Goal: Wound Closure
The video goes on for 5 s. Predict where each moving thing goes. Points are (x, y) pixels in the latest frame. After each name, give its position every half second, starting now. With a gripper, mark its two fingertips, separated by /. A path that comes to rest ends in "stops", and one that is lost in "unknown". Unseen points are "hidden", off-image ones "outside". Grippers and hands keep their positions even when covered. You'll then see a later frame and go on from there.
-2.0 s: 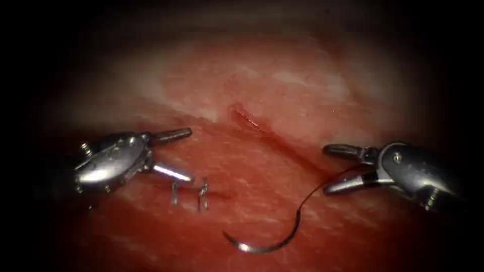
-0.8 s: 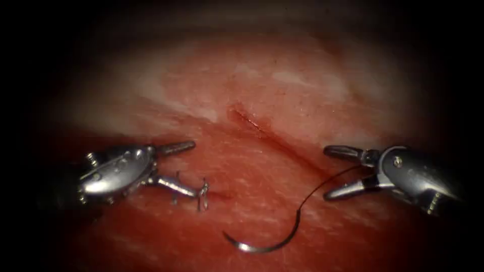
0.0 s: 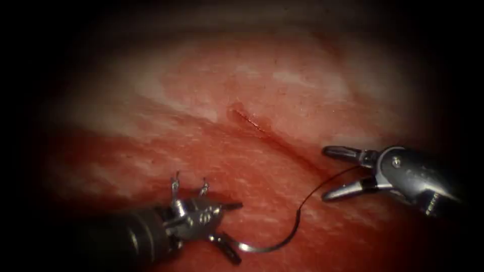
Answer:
curved suture needle: (269, 240) (269, 240) (266, 204) (275, 187) (284, 179) (291, 180) (293, 181) (289, 188) (278, 192) (268, 192) (257, 191)
black suture thread: (355, 168) (355, 168) (335, 91) (334, 75) (342, 69) (352, 74) (351, 80) (357, 87) (359, 102) (364, 120) (368, 137)
left gripper: (242, 206)/(240, 262) (251, 228)/(244, 271) (250, 221)/(250, 234) (260, 201)/(259, 214) (269, 192)/(267, 203) (273, 192)/(271, 204) (274, 192)/(273, 206) (265, 162)/(265, 250) (266, 163)/(272, 236) (267, 177)/(270, 223) (268, 191)/(269, 211)
right gripper: (323, 151)/(322, 197) (321, 151)/(320, 198) (317, 159)/(312, 204) (318, 144)/(307, 179) (317, 140)/(302, 171) (312, 140)/(296, 168) (299, 141)/(291, 155) (293, 149)/(287, 162) (281, 156)/(277, 172) (273, 160)/(271, 177) (265, 164)/(264, 182)

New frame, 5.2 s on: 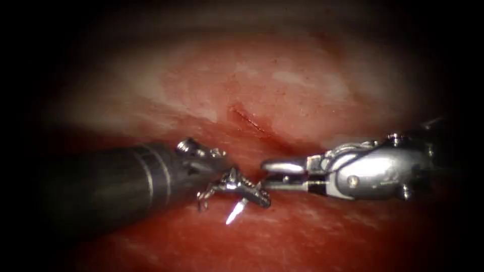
curved suture needle: (253, 191) (261, 184) (271, 183) (273, 186) (271, 187) (275, 187) (287, 162) (296, 112) (295, 92) (294, 96) (289, 98)
black suture thread: (370, 144) (376, 122) (383, 113) (385, 119) (383, 121) (383, 113) (373, 89) (349, 41) (337, 22) (337, 29) (334, 38)
left gripper: (268, 196)/(268, 206) (272, 189)/(271, 197) (282, 191)/(281, 198) (287, 195)/(286, 202) (285, 195)/(284, 203) (276, 175)/(278, 212) (252, 130)/(260, 206) (240, 109)/(248, 168) (253, 115)/(255, 143) (262, 140)/(262, 145) (262, 140)/(261, 145)
right gripper: (262, 165)/(262, 184) (256, 146)/(254, 188) (257, 131)/(250, 188) (265, 127)/(253, 182) (270, 131)/(257, 175) (270, 142)/(263, 161) (284, 117)/(277, 133) (294, 70)/(288, 83) (292, 56)/(286, 68) (289, 64)/(283, 75) (283, 68)/(277, 79)

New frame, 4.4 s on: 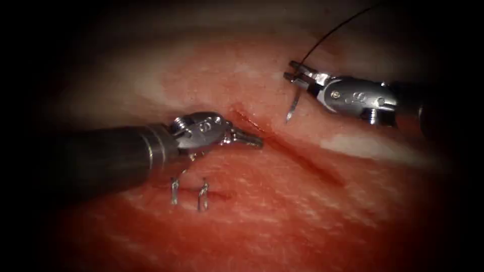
curved suture needle: (295, 95) (290, 98) (284, 100) (279, 102) (275, 103) (269, 110) (263, 119) (261, 129) (262, 133) stops
black suture thread: (337, 27) (335, 36) (332, 45) (330, 55) (330, 64) (321, 84) (310, 106) (311, 123) (307, 111) (277, 50) (296, 69)
left gripper: (262, 141)/(262, 145) (262, 140)/(261, 145) (261, 140)/(260, 144) (261, 140)/(260, 145) (260, 140)/(259, 145) (258, 139)/(257, 143) (256, 137)/(255, 141) stops
right gripper: (290, 63)/(284, 75) (284, 67)/(279, 78) (278, 71)/(273, 82) (272, 74)/(268, 85) (268, 77)/(263, 87) (262, 85)/(258, 95) (256, 94)/(253, 104) (255, 106)/(252, 116) (255, 112)/(252, 122) (249, 113)/(244, 123) (253, 114)/(249, 125)

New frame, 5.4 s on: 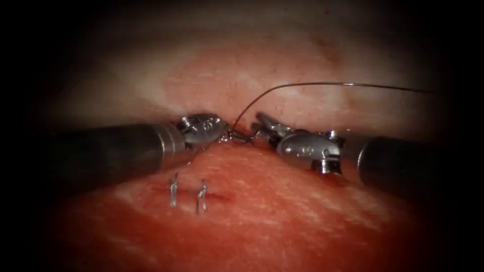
curved suture needle: (262, 134) (262, 134) (262, 134) (256, 135) (256, 136) (256, 137) (253, 140) (260, 142) (265, 144) (259, 147) (269, 155)
black suture thread: (311, 84) (299, 59) (307, 66) (289, 44) (288, 45) (288, 47) (268, 35) (293, 57) (309, 76) (283, 69) (322, 108)
right gripper: (257, 115)/(253, 125) (257, 114)/(252, 125) (259, 115)/(253, 127) (253, 116)/(248, 128) (254, 118)/(248, 130) (254, 120)/(248, 132) (250, 123)/(246, 137) (256, 125)/(252, 139) (262, 128)/(256, 141) (256, 131)/(250, 146) (266, 144)/(261, 156)

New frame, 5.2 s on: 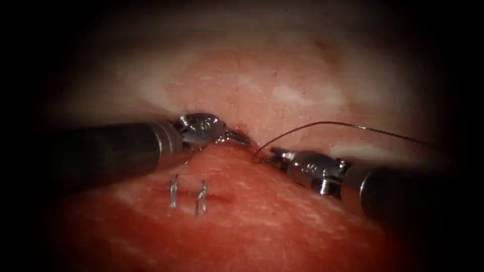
curved suture needle: (272, 159) (279, 151) (287, 143) (287, 140) (286, 134) (283, 131) (283, 128) (286, 126) (287, 125) (284, 127) (281, 130)
black suture thread: (338, 123) (347, 124) (355, 125) (355, 120) (352, 113) (349, 98) (343, 70) (356, 72) (360, 75) (350, 63) (337, 47)
left gripper: (250, 140)/(249, 145) (256, 145)/(255, 150) (262, 150)/(261, 156) (264, 150)/(263, 156) (265, 151)/(263, 157) (264, 151)/(262, 157) stops
right gripper: (271, 150)/(265, 160) (277, 137)/(273, 148) (284, 125)/(280, 137) (285, 121)/(281, 133) (285, 113)/(281, 125) (284, 106)/(279, 119) (284, 102)/(279, 113) (291, 99)/(286, 110) (292, 98)/(287, 109) stops

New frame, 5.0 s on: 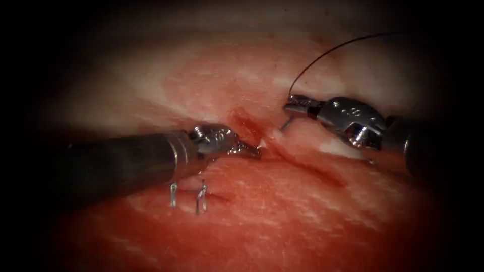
curved suture needle: (281, 130) (275, 132) (262, 134) (266, 134) (269, 134) (271, 134) (272, 134) (273, 134) (275, 130) (271, 136) (265, 145)
black suture thread: (337, 47) (331, 44) (316, 33) (317, 35) (317, 36) (318, 37) (318, 37) (318, 36) (332, 45) (335, 53) (331, 59)
left gripper: (261, 152)/(259, 158) (251, 151)/(250, 157) (246, 149)/(244, 155) (248, 148)/(246, 156) (251, 146)/(248, 157) (255, 143)/(250, 158) (264, 136)/(254, 161) (268, 141)/(257, 168) (267, 151)/(262, 165) (264, 152)/(261, 161) (260, 148)/(257, 157)
right gripper: (289, 97)/(284, 107) (283, 101)/(277, 110) (267, 106)/(262, 115) (276, 100)/(271, 113) (286, 93)/(281, 110) (295, 89)/(290, 109) (297, 91)/(293, 112) (295, 93)/(290, 115) (294, 94)/(290, 116) (293, 96)/(289, 118) (292, 97)/(288, 119)

